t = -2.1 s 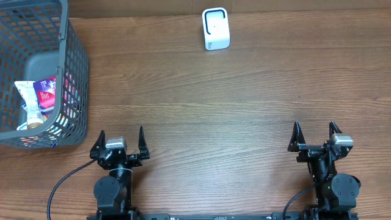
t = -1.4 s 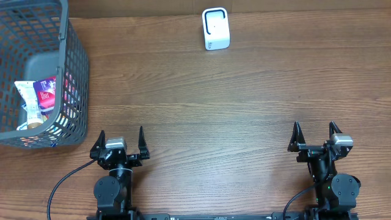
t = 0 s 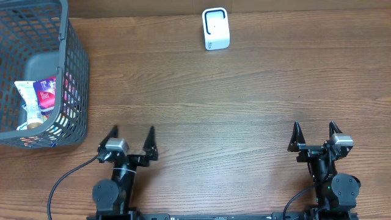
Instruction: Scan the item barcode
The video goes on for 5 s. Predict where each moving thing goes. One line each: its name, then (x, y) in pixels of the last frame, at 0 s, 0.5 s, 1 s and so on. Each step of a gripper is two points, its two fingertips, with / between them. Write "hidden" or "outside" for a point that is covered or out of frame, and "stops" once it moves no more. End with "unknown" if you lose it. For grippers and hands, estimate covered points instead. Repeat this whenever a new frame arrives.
pink and purple Carefree pack: (51, 94) (51, 94) hidden hidden hidden (51, 94) (51, 94) (52, 94) (46, 88) (44, 58) (177, 62)
robot's left gripper: (116, 127)/(147, 127) (127, 121)/(158, 131) (122, 108)/(156, 114) (80, 83)/(120, 76) outside/(22, 54) outside (7, 102)/(32, 78) (39, 113)/(57, 95) (52, 102)/(52, 102) outside (156, 50)/(156, 50)

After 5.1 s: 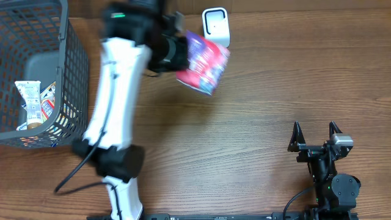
pink and purple Carefree pack: (203, 63) (217, 79) (231, 95) (239, 105) (239, 105) (239, 105) (239, 105) (239, 105) (242, 105) (246, 106) (246, 106)
yellow snack bag: (52, 110) (52, 110) (52, 110) (52, 110) (52, 110) (52, 110) (62, 85) (79, 42) (135, 69) (202, 114) (202, 114)
robot's left gripper: (184, 66)/(184, 66) (221, 100)/(235, 101) (161, 43)/(191, 34) outside/(20, 51) (29, 118)/(51, 93) (59, 129)/(73, 114) (57, 112)/(57, 112) (33, 53)/(33, 53) (191, 90)/(191, 90) (193, 94)/(194, 94) (46, 65)/(83, 45)

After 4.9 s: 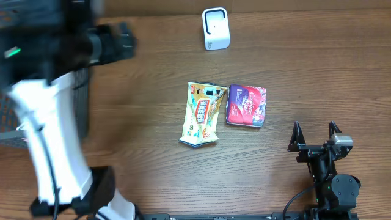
pink and purple Carefree pack: (246, 106) (246, 106) (246, 106) (246, 106) (246, 106) (246, 106) (246, 106) (246, 106) (249, 107) (256, 110) (260, 111)
white tube with gold cap: hidden (33, 103) (33, 103) hidden hidden hidden hidden hidden (202, 80) (229, 109) (232, 111)
robot's left gripper: (93, 55)/(129, 43) outside (9, 114)/(30, 94) (18, 112)/(41, 97) (24, 115)/(47, 103) (45, 116)/(46, 116) (27, 71)/(27, 70) (123, 39)/(124, 39) (206, 105)/(207, 105) (217, 118)/(226, 118) (162, 56)/(192, 51)

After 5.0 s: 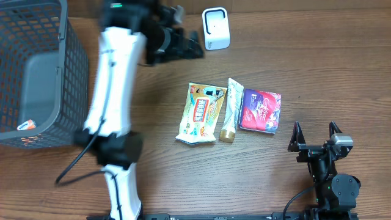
small orange and white packet: (26, 126) hidden hidden hidden hidden hidden hidden hidden (48, 112) (48, 112) hidden
robot's left gripper: (170, 60)/(200, 55) outside/(17, 60) (1, 107)/(31, 85) (11, 120)/(39, 103) (27, 127)/(51, 113) (24, 137)/(44, 124) (37, 133)/(38, 133) (41, 117)/(41, 117) (26, 72)/(41, 62) (34, 116)/(55, 96) (57, 114)/(57, 113)

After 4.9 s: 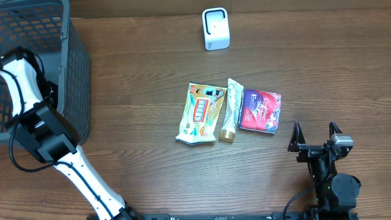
small orange and white packet: hidden (28, 79) (98, 31) (197, 96) (209, 110) (216, 119) stops
robot's left gripper: (57, 114)/(58, 113) (27, 80)/(27, 80) (100, 34)/(100, 34) (197, 92)/(197, 92) (210, 110)/(211, 110) (176, 82)/(180, 82) (86, 82)/(119, 63) (90, 102)/(122, 85) (94, 108)/(126, 92) stops
robot's right gripper: (296, 123)/(329, 123) (296, 123)/(329, 123) (296, 123)/(329, 123) (296, 123)/(329, 123) (296, 123)/(329, 123) (296, 123)/(329, 123) (296, 123)/(329, 123) (289, 130)/(316, 114) (290, 132)/(321, 111) (271, 79)/(295, 86) (270, 98)/(286, 104)

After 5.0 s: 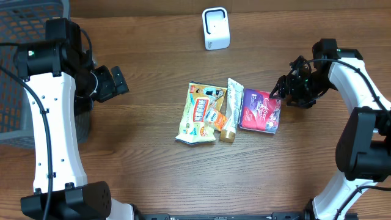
pink and purple Carefree pack: (260, 111) (260, 114) (293, 99) (283, 113) (254, 120) (245, 117) (246, 112) (247, 107) (249, 106) stops
yellow snack bag: (200, 113) (200, 113) (200, 113) (200, 113) (200, 113) (200, 113) (196, 112) (193, 112) stops
white tube with gold cap: (232, 111) (232, 111) (232, 111) (232, 111) (232, 111) (231, 110) (227, 109) (223, 107) stops
small orange and white packet: (216, 119) (216, 119) (216, 119) (216, 119) (216, 119) (215, 119) (211, 118) (207, 116) stops
robot's right gripper: (270, 98)/(286, 104) (270, 114)/(276, 117) (308, 98)/(308, 98) (289, 107)/(289, 107) (227, 119)/(234, 118) (260, 91)/(282, 92) (256, 116)/(268, 122) (249, 110)/(254, 113) (271, 95)/(278, 98) (236, 100)/(238, 100) (230, 112)/(230, 112)

